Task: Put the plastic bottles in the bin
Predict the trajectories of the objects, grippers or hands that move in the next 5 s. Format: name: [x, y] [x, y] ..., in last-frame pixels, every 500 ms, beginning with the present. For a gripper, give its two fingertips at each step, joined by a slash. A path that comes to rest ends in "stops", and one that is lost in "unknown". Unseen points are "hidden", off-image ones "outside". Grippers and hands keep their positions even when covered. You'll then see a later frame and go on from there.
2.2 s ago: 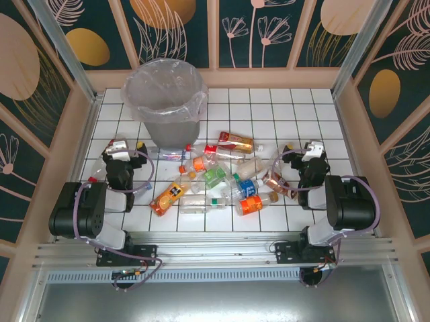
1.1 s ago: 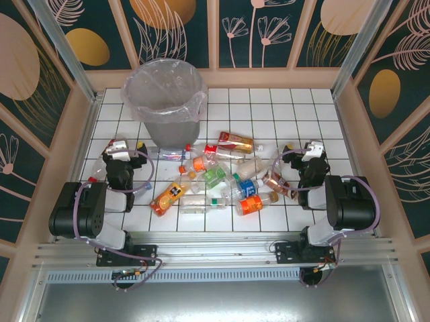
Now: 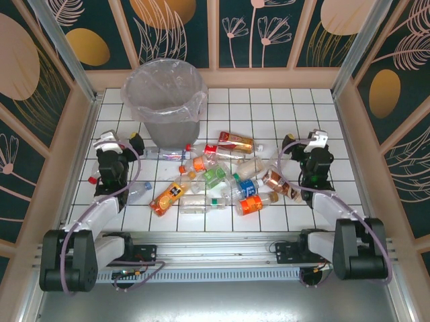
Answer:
clear bottle with white cap: [274, 164] [274, 164] [274, 164] [274, 164] [273, 164] [274, 156] [272, 143] [260, 140] [248, 137] [241, 137] [237, 138]
robot's left gripper: [111, 142]/[134, 134] [148, 152]/[166, 145] [173, 162]/[188, 158] [176, 163]/[190, 158] [176, 162]/[190, 157] [181, 162]/[194, 157] [198, 149]/[209, 145] [220, 149]/[227, 143] [237, 138]/[241, 133] stops
robot's right gripper: [291, 135]/[314, 140] [290, 135]/[309, 146] [279, 149]/[295, 160] [274, 154]/[288, 166] [270, 157]/[283, 167] [273, 156]/[284, 165] [268, 144]/[279, 149] [258, 144]/[267, 146] [249, 142]/[255, 143] [243, 145]/[248, 146] [241, 146]/[247, 146]

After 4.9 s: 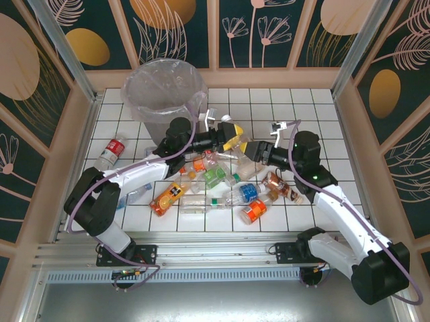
clear bottle with white cap: [237, 138] [239, 133] [238, 124] [227, 97] [196, 73] [172, 80] [172, 97] hidden hidden hidden hidden
robot's left gripper: [239, 139]/[242, 131] [238, 139]/[242, 133] [237, 127]/[243, 121] [221, 92]/[231, 89] [187, 62]/[202, 60] [160, 69]/[176, 68] [165, 89]/[180, 90] [172, 101]/[187, 103] [167, 97]/[189, 99] [153, 78]/[179, 78] [193, 121]/[213, 127]
robot's right gripper: [241, 146]/[247, 146] [240, 146]/[247, 147] [244, 151]/[257, 147] [269, 139]/[291, 140] [269, 142]/[292, 142] [261, 144]/[282, 143] [260, 146]/[281, 144] [259, 147]/[280, 146] [259, 150]/[280, 149] [259, 159]/[279, 160] [260, 169]/[280, 172]

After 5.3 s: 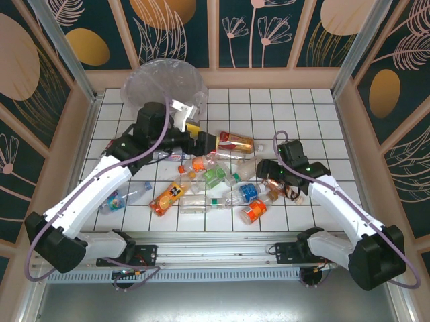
robot's left gripper: [201, 130]/[218, 139] [213, 138]/[225, 148] [212, 144]/[224, 155] [211, 144]/[222, 156] [213, 144]/[224, 156] stops
robot's right gripper: [261, 171]/[282, 175] [262, 176]/[285, 181] [265, 181]/[288, 188] [270, 185]/[294, 190] [274, 175]/[294, 182] [274, 175]/[292, 180] [277, 174]/[295, 179] [273, 178]/[294, 184] [273, 182]/[293, 187] [277, 181]/[294, 185] [279, 178]/[294, 182]

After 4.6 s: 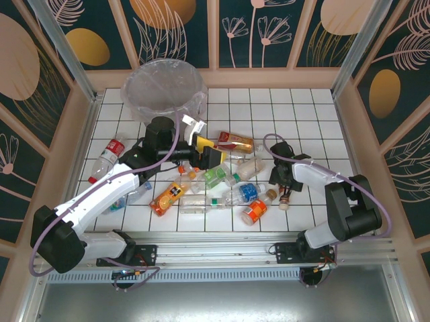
brown coffee bottle: [286, 187] [286, 183] [284, 182] [281, 178] [277, 169] [273, 161] [256, 155] [247, 154] [244, 152] [237, 134] [230, 115]
robot's left gripper: [214, 145]/[226, 154] [213, 144]/[225, 154] [213, 144]/[225, 154] [213, 145]/[225, 154] [213, 144]/[225, 152] [218, 140]/[230, 143] [228, 140]/[239, 141] [238, 140]/[249, 141] [239, 139]/[249, 140] [241, 138]/[248, 139] [239, 128]/[248, 129]
robot's right gripper: [278, 181]/[294, 185] [279, 178]/[294, 181] [277, 173]/[296, 177] [274, 179]/[292, 183] [278, 178]/[290, 181] [274, 161]/[287, 164] [248, 154]/[258, 154] [238, 154]/[246, 152] [235, 155]/[243, 153] [234, 155]/[243, 153] [236, 156]/[249, 152]

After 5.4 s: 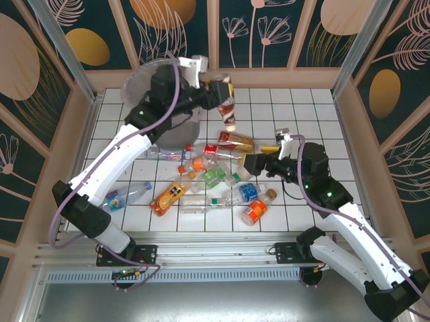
brown coffee bottle: [225, 101] [185, 74] [172, 78] hidden hidden hidden hidden hidden hidden hidden hidden
robot's left gripper: [219, 85]/[230, 86] [172, 49]/[186, 48] [162, 64]/[175, 63] [168, 85]/[181, 84] [175, 101]/[188, 101] [173, 102]/[191, 101] [161, 82]/[183, 84] [177, 126]/[191, 132] [199, 154]/[209, 163] [202, 155]/[212, 164] [205, 155]/[215, 164]
robot's right gripper: [244, 155]/[261, 149] [260, 142]/[283, 142] [259, 145]/[282, 144] [255, 151]/[277, 150] [254, 152]/[276, 151] [254, 152]/[275, 152] [255, 157]/[273, 158] [264, 174]/[279, 180] [270, 192]/[282, 200] [266, 192]/[277, 201] [263, 190]/[274, 199]

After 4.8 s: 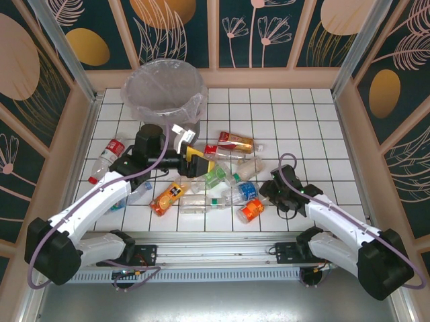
orange-label bottle with brown cap: [255, 207] [258, 208] [257, 207] [260, 202] [264, 183] [264, 178] [263, 175] [263, 174] [263, 172] [247, 134] [230, 92]
robot's left gripper: [203, 156]/[214, 164] [206, 156]/[216, 164] [209, 159]/[219, 167] [216, 167]/[226, 174] [234, 177]/[244, 185] [254, 175]/[265, 181] [258, 174]/[269, 180] [260, 176]/[269, 180] [260, 176]/[268, 179] [250, 150]/[259, 152] [222, 92]/[233, 94]
robot's right gripper: [264, 191]/[276, 199] [262, 190]/[272, 199] [261, 188]/[269, 195] [265, 184]/[272, 190] [268, 156]/[276, 160] [265, 150]/[272, 153] [266, 149]/[273, 152] [267, 148]/[274, 151] [266, 146]/[279, 151] [270, 146]/[286, 148] [261, 151]/[276, 151]

